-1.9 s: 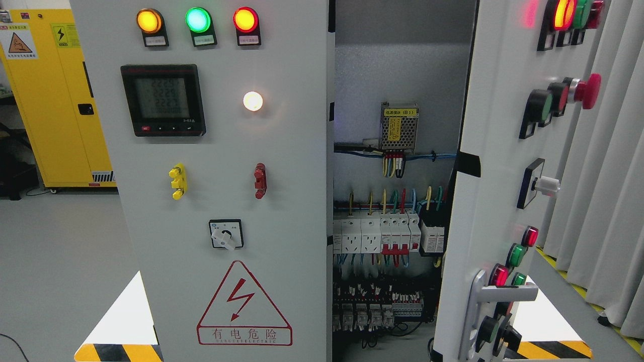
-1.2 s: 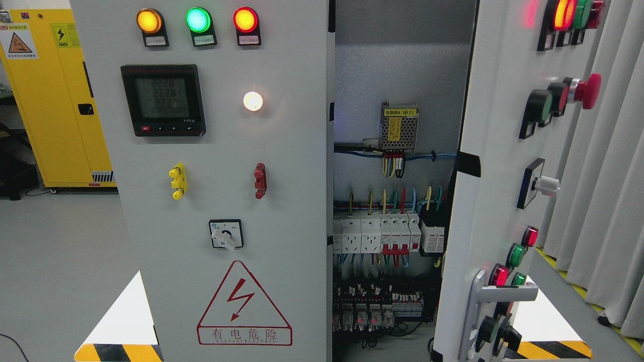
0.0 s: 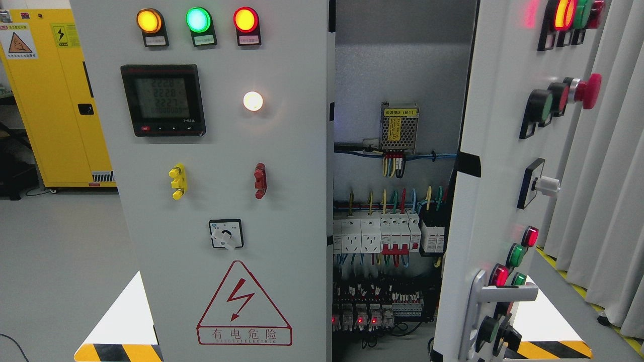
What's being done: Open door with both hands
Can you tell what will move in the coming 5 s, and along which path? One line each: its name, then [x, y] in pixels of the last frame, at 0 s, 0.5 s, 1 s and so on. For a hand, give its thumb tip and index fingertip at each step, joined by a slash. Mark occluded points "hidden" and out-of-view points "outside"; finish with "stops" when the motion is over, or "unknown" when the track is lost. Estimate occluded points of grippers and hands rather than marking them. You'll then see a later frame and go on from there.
grey cabinet door with buttons and handle: [511, 181] [511, 181] [511, 181] [511, 181] [511, 181] [511, 181] [511, 181] [511, 181] [511, 181] [511, 181] [532, 184]
left robot hand: outside outside outside outside outside [244, 218]/[318, 237] [276, 155]/[361, 184] [314, 136]/[403, 177] [348, 121]/[437, 169] [388, 121]/[470, 172] [425, 126]/[509, 180]

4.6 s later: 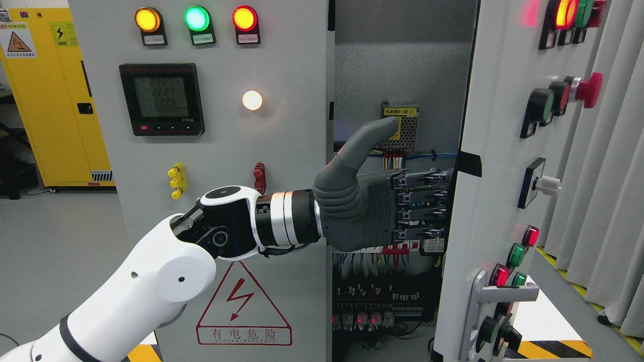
grey cabinet door with buttons and handle: [511, 181] [538, 184] [564, 187] [587, 191] [595, 192] [602, 193] [606, 193] stops
left robot hand: [396, 122]/[477, 173] [432, 128]/[517, 182] [468, 134]/[557, 190] [506, 139]/[596, 193] [557, 158]/[626, 211] [596, 163]/[643, 214] [631, 166]/[643, 219] [643, 167]/[643, 223] [578, 170]/[615, 225] [511, 174]/[585, 228] [457, 177]/[562, 229]

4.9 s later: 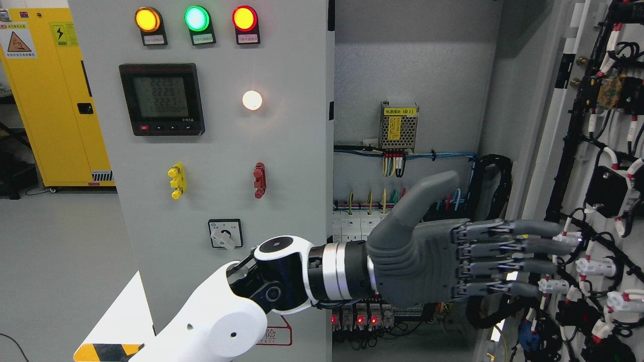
robot's left hand: [512, 226] [389, 336] outside outside outside outside outside outside outside stops

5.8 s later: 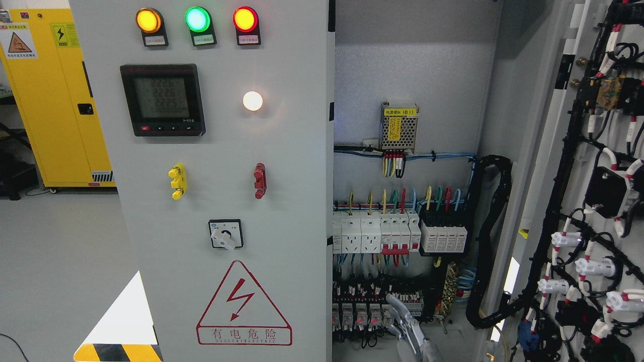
right robot hand: [401, 342]/[388, 297] [390, 270]/[378, 237] [381, 219]/[368, 196] [368, 197]/[352, 181] [358, 190]/[338, 178] [358, 186]/[332, 175] [356, 182]/[322, 174] [355, 179]/[317, 173] [355, 175]/[313, 172] [357, 174]/[310, 172] [357, 178]/[307, 177]

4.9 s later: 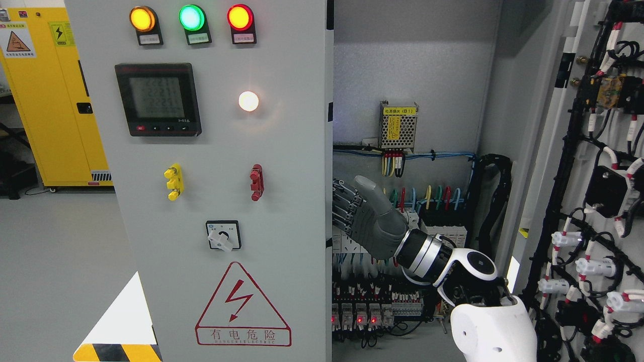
grey cabinet door with meter and warning sign: [216, 177] [177, 184] [114, 192] [52, 199] [47, 199] [48, 199] [48, 199] [47, 199] stops
right robot hand: [356, 178]/[308, 176] [359, 180]/[305, 180] [348, 203]/[289, 205] [305, 267]/[243, 271] [256, 328]/[194, 332] outside outside outside outside outside [270, 361]/[233, 347]

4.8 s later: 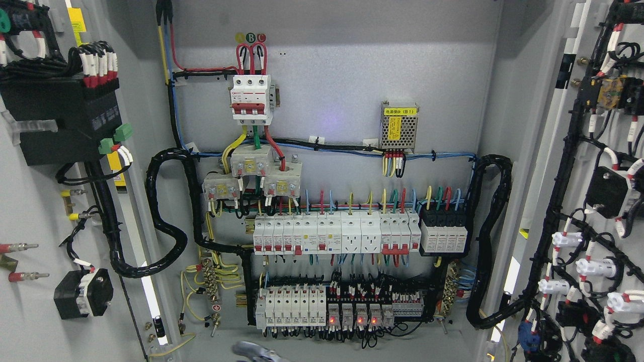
grey cabinet door with meter and warning sign: [42, 199] [42, 199] [42, 199] [42, 199] [42, 199] [42, 199] [41, 199] [37, 199] [33, 199] [28, 199] [22, 199]
grey cabinet door with buttons and handle: [608, 193] [608, 193] [608, 193] [608, 193] [608, 193] [609, 193] [611, 193] [615, 193] [619, 193] [622, 193] [625, 193]
right robot hand: [270, 361]/[233, 347] outside outside outside outside [542, 361]/[519, 342] [551, 361]/[529, 335] outside outside outside outside

